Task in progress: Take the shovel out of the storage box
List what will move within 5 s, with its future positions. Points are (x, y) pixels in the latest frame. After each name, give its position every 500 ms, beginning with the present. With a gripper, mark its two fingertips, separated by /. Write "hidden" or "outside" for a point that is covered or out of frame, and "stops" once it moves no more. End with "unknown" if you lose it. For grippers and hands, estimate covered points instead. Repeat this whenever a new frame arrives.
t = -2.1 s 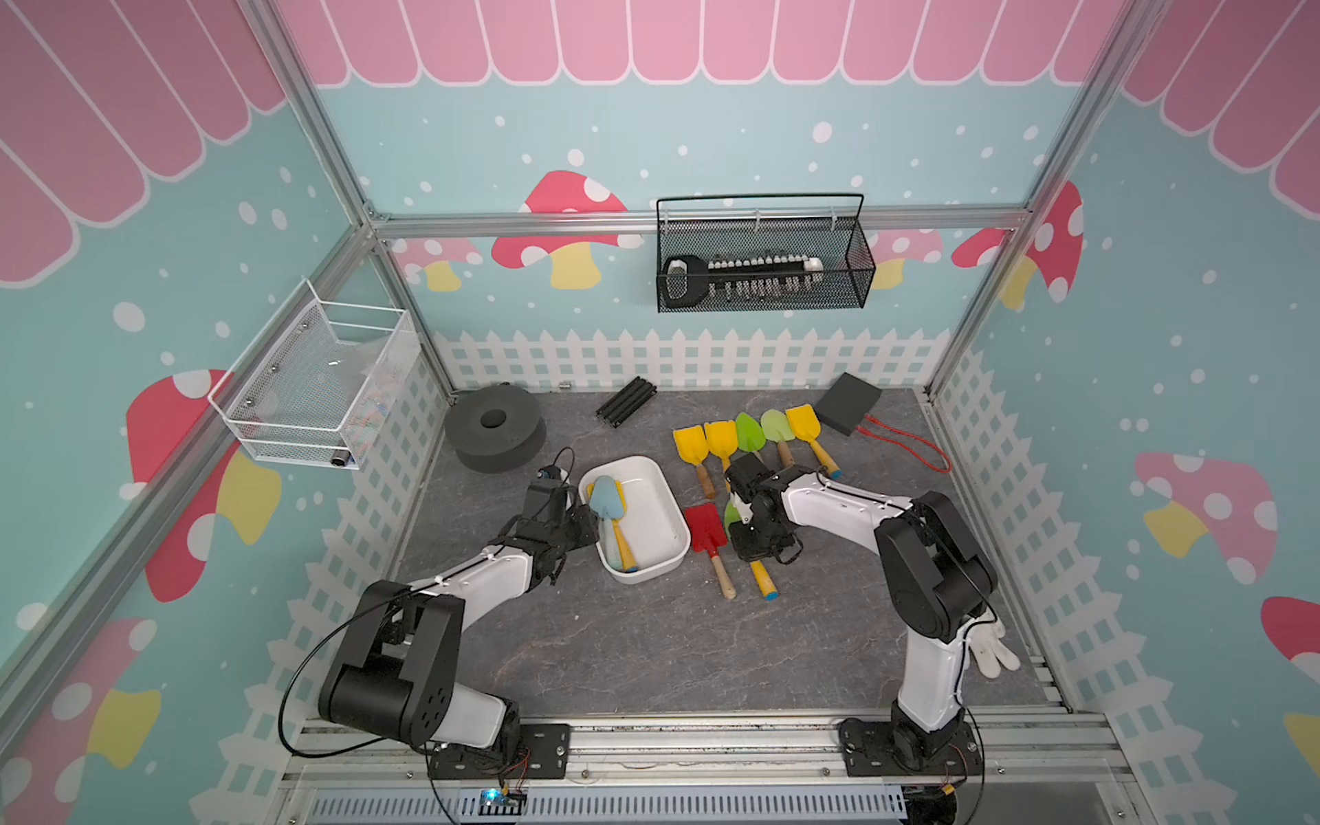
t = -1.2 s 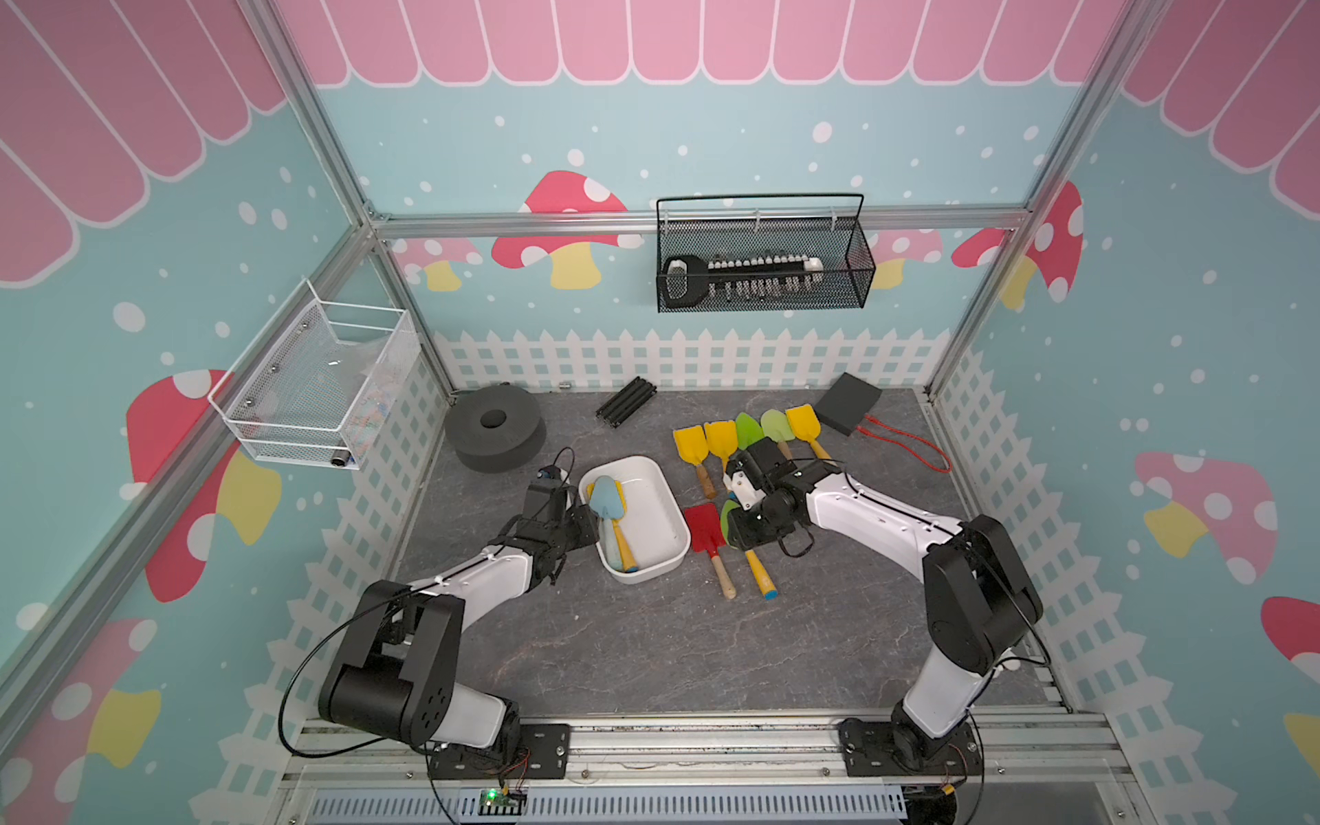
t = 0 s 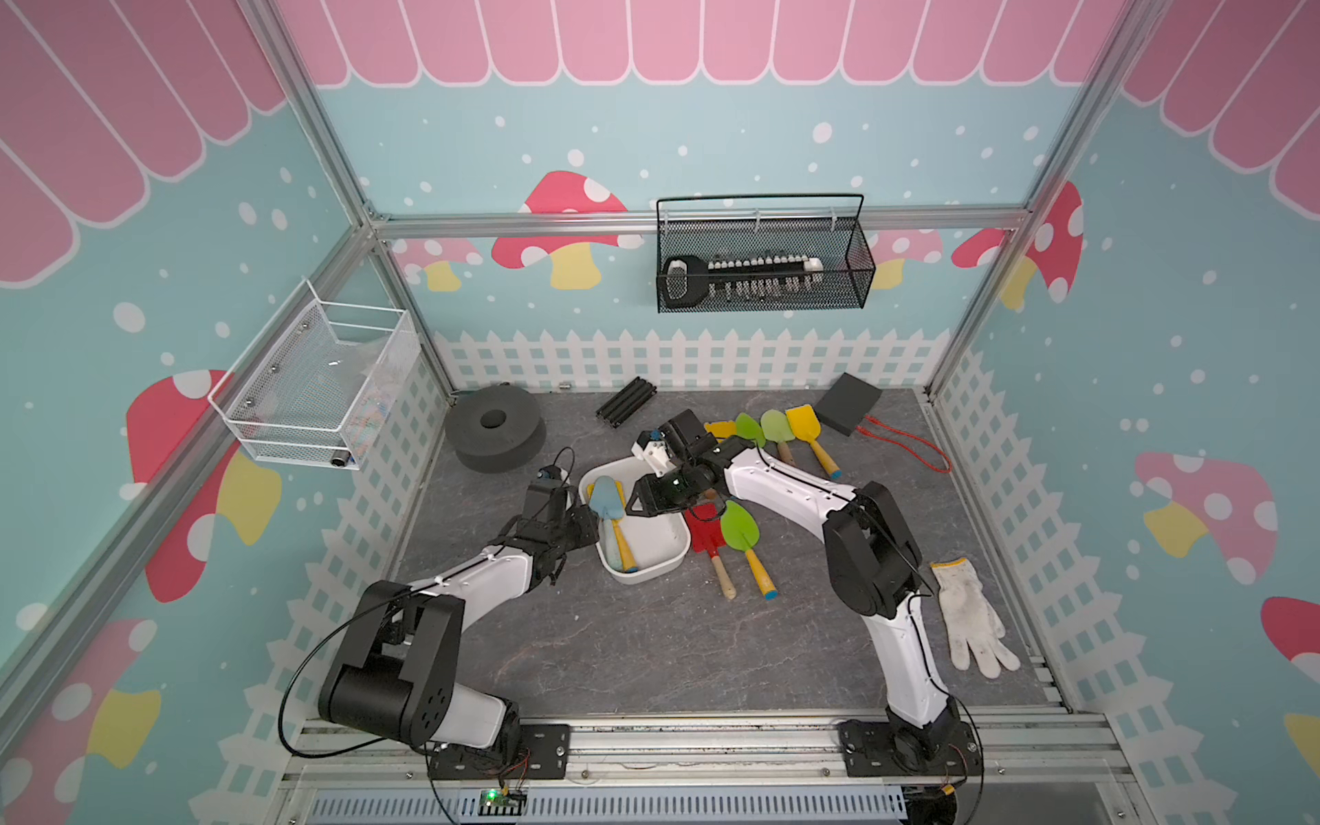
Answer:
robot's right gripper: (628, 511)/(644, 509) (608, 527)/(624, 526) (597, 528)/(613, 527) (597, 529)/(609, 529) (591, 531)/(602, 532) (594, 533)/(605, 534) (592, 532)/(607, 532) (599, 533)/(615, 528) (599, 533)/(619, 525) (603, 533)/(621, 525) (611, 539)/(628, 528)

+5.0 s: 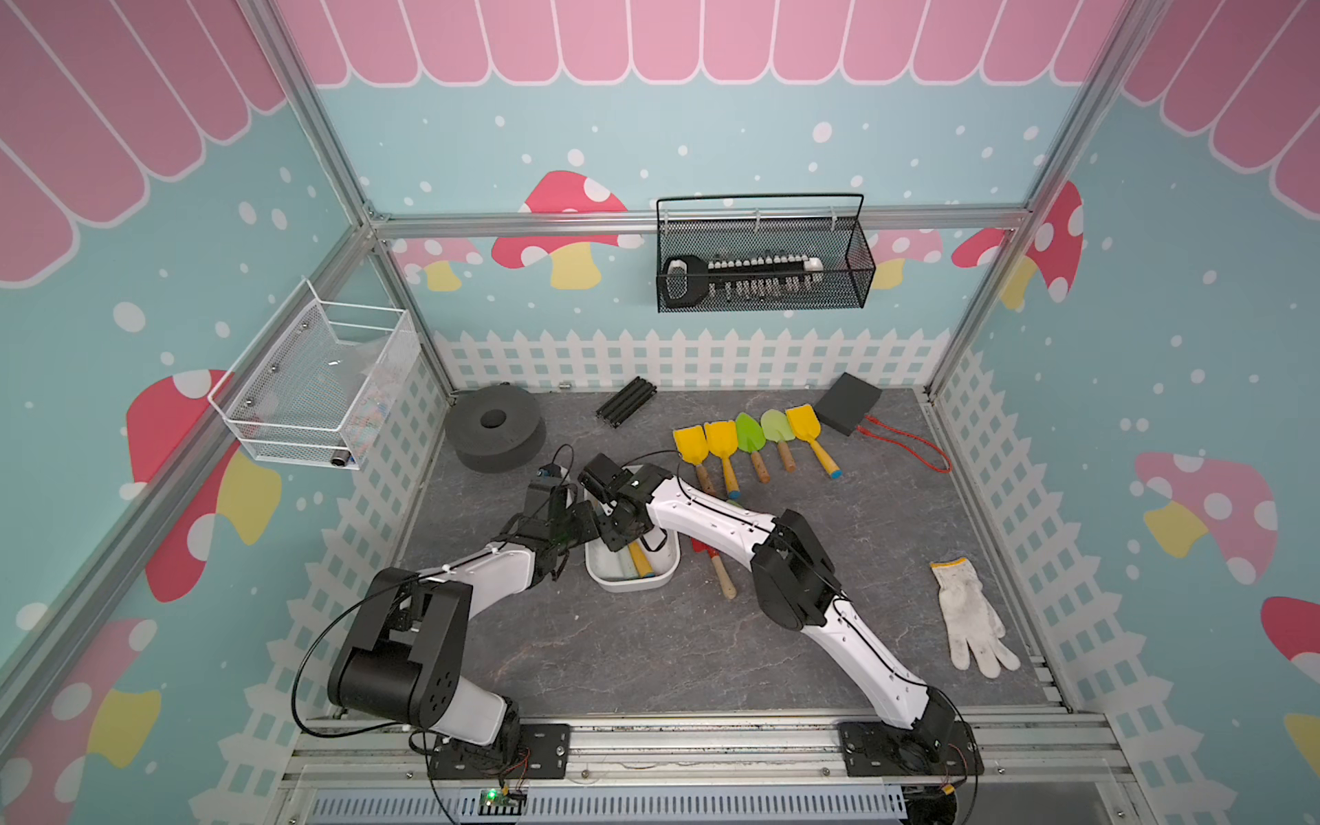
light blue shovel: (615, 528) (618, 528) (620, 528) (624, 526) (627, 524) (630, 526) (631, 528) (631, 526) (633, 522) (639, 514) (663, 505)
robot's right gripper: (611, 539)/(628, 528) (610, 546)/(629, 533) (615, 547)/(633, 535) (627, 538)/(638, 531) (622, 530)/(635, 523) (626, 533)/(645, 524) (626, 543)/(644, 534) (630, 534)/(639, 529) (634, 530)/(642, 525) (635, 517)/(644, 513) (658, 517)/(667, 513)

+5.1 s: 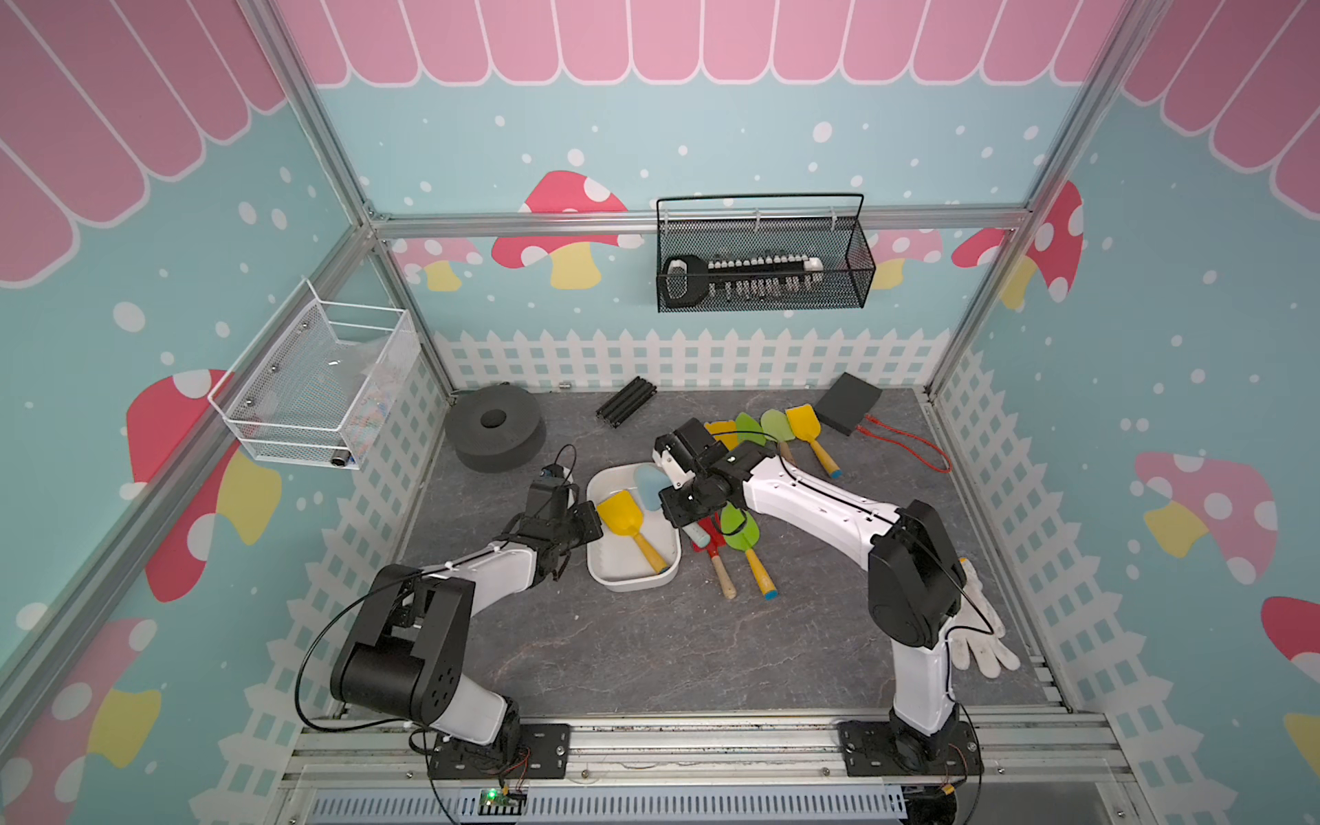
light blue shovel: (668, 503) (722, 497) (770, 513) (779, 522) stops
robot's right gripper: (668, 514)/(677, 510) (720, 508)/(730, 506) (768, 523)/(778, 522) (778, 530)/(787, 529) (782, 540)/(791, 540) (780, 536)/(789, 536) (776, 535)/(793, 535) (778, 526)/(798, 526) (744, 512)/(766, 506) (680, 509)/(703, 499) (621, 525)/(642, 512)

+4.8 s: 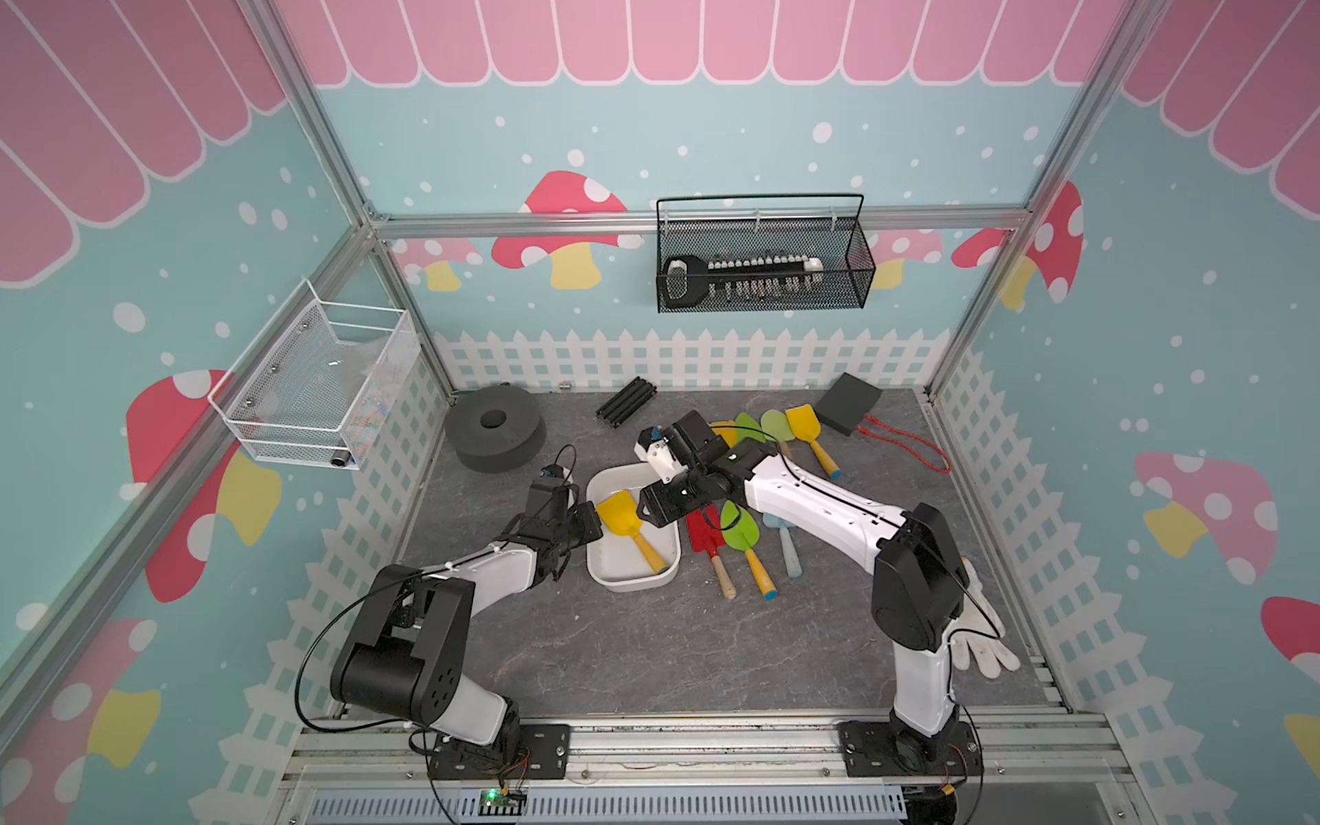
yellow shovel: (631, 530) (631, 530) (631, 530) (631, 532) (631, 530) (632, 514) (650, 495) (684, 475) (734, 470) (775, 481) (804, 495)
robot's right gripper: (639, 514)/(662, 503) (616, 528)/(637, 514) (629, 542)/(645, 530) (637, 545)/(644, 539) (638, 544)/(644, 539) (640, 521)/(646, 516) (658, 506)/(664, 500) (684, 481)/(692, 477) (739, 478)/(747, 475) (774, 491)/(782, 490) (802, 502)/(810, 501)

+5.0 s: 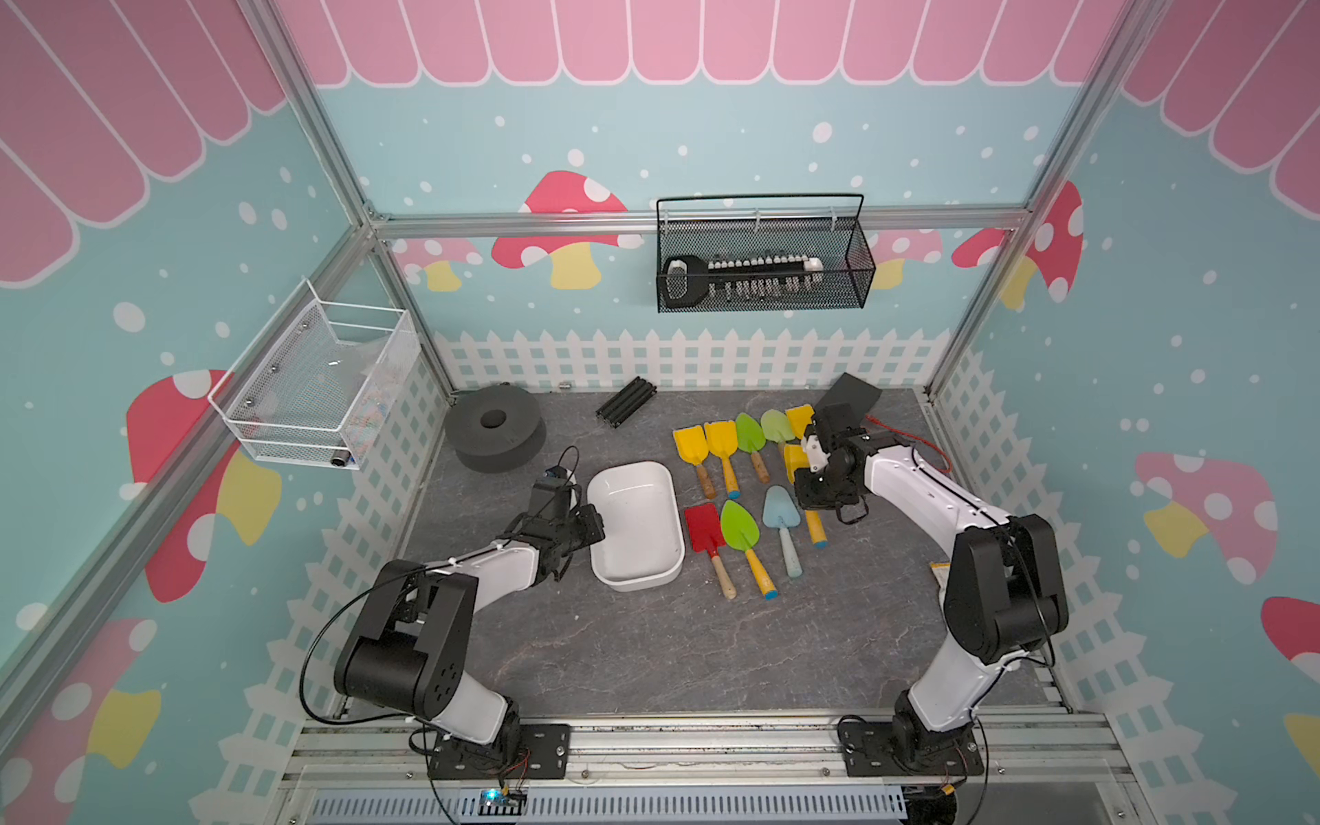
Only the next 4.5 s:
robot's left gripper: (595, 521)/(600, 519) (593, 523)/(602, 520) (592, 525)/(603, 522) (591, 525)/(605, 520) (583, 512)/(604, 507) (527, 484)/(575, 477) (481, 497)/(535, 487) (496, 496)/(547, 489) stops
robot's right gripper: (802, 502)/(810, 501) (810, 510)/(818, 510) (813, 519)/(821, 520) (811, 522)/(821, 523) (812, 505)/(830, 507) (810, 463)/(848, 458) (823, 478)/(873, 463) (828, 484)/(877, 468) (821, 506)/(869, 491) (826, 502)/(875, 490)

